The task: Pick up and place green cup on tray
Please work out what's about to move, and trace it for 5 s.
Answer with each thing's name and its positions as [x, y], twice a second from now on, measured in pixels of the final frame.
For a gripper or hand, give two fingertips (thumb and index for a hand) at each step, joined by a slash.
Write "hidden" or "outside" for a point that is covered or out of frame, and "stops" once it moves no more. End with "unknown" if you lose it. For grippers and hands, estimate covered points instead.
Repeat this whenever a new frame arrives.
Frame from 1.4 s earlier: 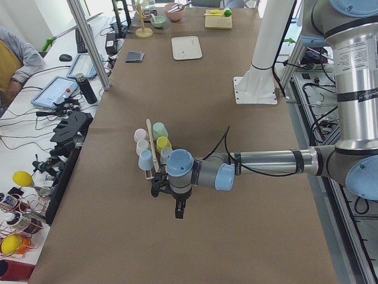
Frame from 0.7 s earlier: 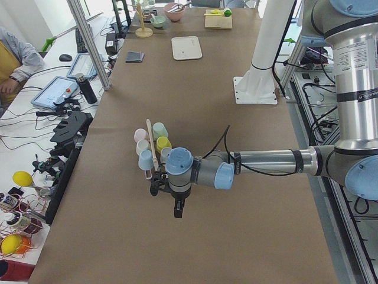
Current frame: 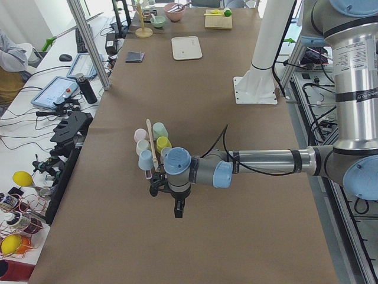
person's hand: outside outside outside [1, 79]/[0, 85] [2, 85]/[1, 91] stops
robot's left gripper: [181, 213]/[183, 193] [172, 195]/[176, 176] [153, 152]/[163, 139] [149, 119]/[164, 114] [163, 108]/[179, 109] [164, 108]/[180, 112] [160, 111]/[175, 115] [159, 117]/[173, 122] [157, 118]/[170, 125] [156, 121]/[169, 129] [152, 119]/[164, 127]
robot's right gripper: [188, 1]/outside [188, 1]/outside [189, 1]/outside [189, 2]/outside [186, 3]/outside [186, 13]/[186, 9] [186, 26]/[185, 22] [188, 35]/[187, 31] [187, 37]/[186, 34] [185, 39]/[184, 36] [185, 39]/[184, 37]

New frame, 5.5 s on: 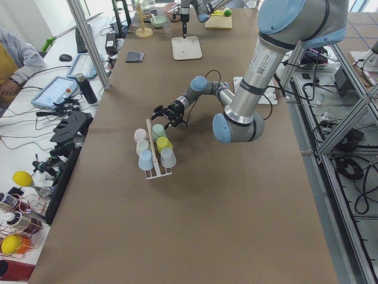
pale green cup: [159, 133] [159, 132] [160, 131] [160, 130] [160, 130] [160, 129] [162, 124] [169, 112] [171, 105] [174, 98] [172, 91]
cream rectangular tray: [187, 48] [187, 48] [187, 49] [183, 48] [177, 45] [170, 49] [166, 64] [166, 78] [169, 84] [171, 89] [171, 90]
robot's left gripper: [152, 121]/[164, 129] [152, 123]/[165, 131] [152, 124]/[165, 132] [152, 126]/[164, 133] [152, 127]/[164, 134] [153, 127]/[162, 132] [154, 117]/[164, 123] [162, 108]/[173, 114] [170, 106]/[181, 112] [174, 104]/[180, 106] [177, 94]/[179, 90]
robot's right gripper: [185, 39]/[185, 37] [185, 40]/[185, 38] [185, 40]/[185, 39] [185, 39]/[185, 39] [180, 34]/[180, 34] [171, 43]/[171, 43] [168, 55]/[169, 55] [168, 64]/[168, 64] [170, 70]/[170, 70] [172, 74]/[172, 74] [172, 72]/[172, 70]

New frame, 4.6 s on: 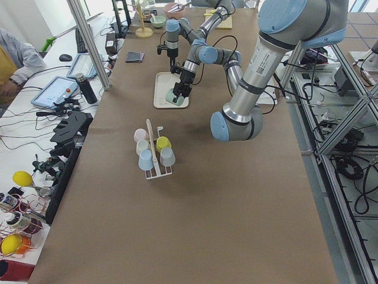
pale green cup: [174, 98] [172, 90] [170, 81] [168, 75] [169, 76] [170, 79] [170, 82] [170, 83] stops
person's hand: [2, 86]/[1, 93] [2, 83]/[1, 89] [1, 79]/[0, 85] [1, 76]/[0, 82] outside outside outside outside outside outside outside
robot's left gripper: [174, 103]/[180, 104] [177, 92]/[179, 88] [173, 83]/[174, 77] [168, 85]/[169, 79] [170, 86]/[170, 80] [170, 89]/[171, 83] [170, 90]/[170, 85] [170, 91]/[170, 86] stops
robot's right gripper: [173, 74]/[173, 74] [171, 71]/[171, 68] [167, 51]/[167, 45] [165, 31]/[165, 23] [170, 14]/[170, 6] [178, 3]/outside [185, 4]/outside stops

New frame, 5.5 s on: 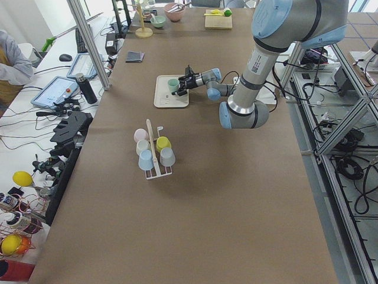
robot's left gripper: [172, 94]/[173, 85] [173, 90]/[174, 81] [177, 85]/[178, 74] [176, 78]/[179, 67] [169, 76]/[174, 66] [156, 84]/[162, 75] [140, 108]/[147, 98] [130, 145]/[138, 130] [146, 192]/[152, 172] [167, 207]/[168, 184] [174, 215]/[174, 191]

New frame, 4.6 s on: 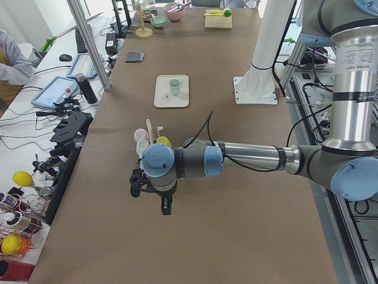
robot's left gripper: [169, 208]/[170, 185] [175, 216]/[174, 192] [175, 220]/[175, 196] [175, 220]/[175, 197] [176, 221]/[176, 198] [178, 223]/[178, 199] [179, 224]/[179, 200] stops

